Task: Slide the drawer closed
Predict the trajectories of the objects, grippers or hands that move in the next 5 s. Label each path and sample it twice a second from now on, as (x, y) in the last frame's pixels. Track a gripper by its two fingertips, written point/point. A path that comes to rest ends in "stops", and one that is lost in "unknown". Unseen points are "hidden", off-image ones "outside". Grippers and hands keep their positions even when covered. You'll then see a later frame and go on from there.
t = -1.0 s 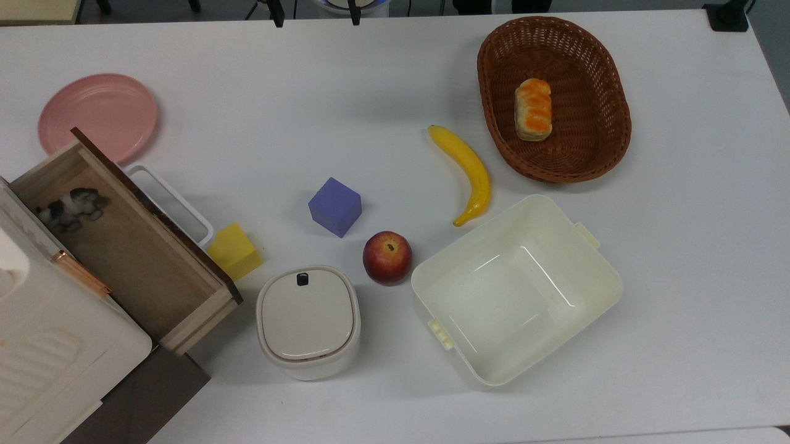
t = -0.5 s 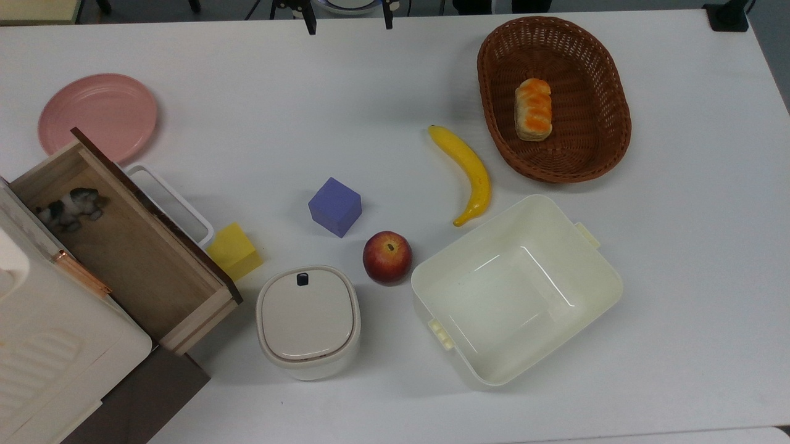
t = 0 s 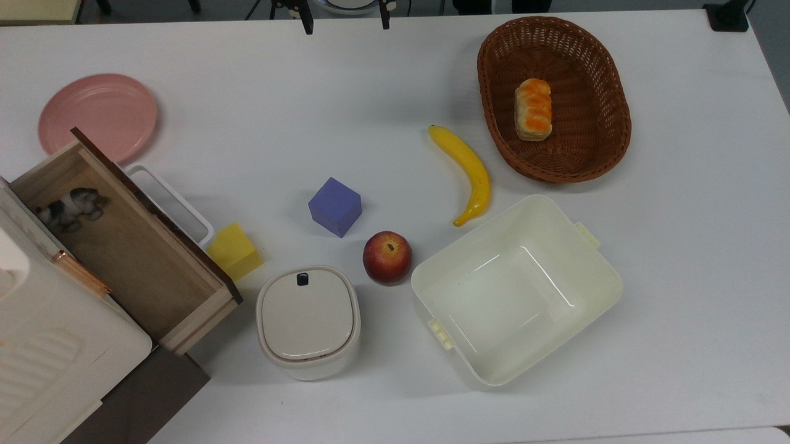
wooden drawer with white handle: (121, 244) (121, 244) (121, 244) (121, 244) (121, 244) (121, 244) (120, 245) (116, 249) (103, 259) (90, 269) (76, 280)
grey and white toy dog: (70, 210) (70, 210) (70, 210) (70, 210) (70, 210) (70, 210) (70, 210) (65, 214) (51, 224) (38, 233) (32, 238)
gripper: (314, 29)/(384, 25) (330, 37)/(349, 36) (270, 83)/(283, 85) (249, 138)/(260, 142) (228, 169)/(238, 174) (200, 193)/(210, 199) (188, 195)/(198, 200) (181, 197)/(190, 202) (169, 207)/(178, 213) (153, 223)/(161, 229) (144, 227)/(153, 233)

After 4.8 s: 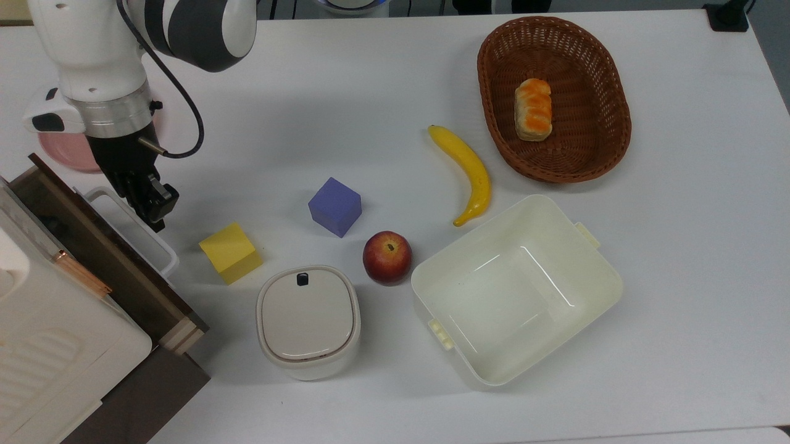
wooden drawer with white handle: (84, 274) (65, 289) (54, 298) stops
gripper: (149, 224)/(158, 230) (137, 234)/(145, 241) (120, 248)/(128, 254) (123, 249)/(131, 255) (229, 261)/(239, 265) (298, 194)/(312, 196) (319, 109)/(338, 110) (276, 63)/(347, 62) (279, 63)/(352, 62) (266, 56)/(338, 61) (269, 53)/(340, 61)

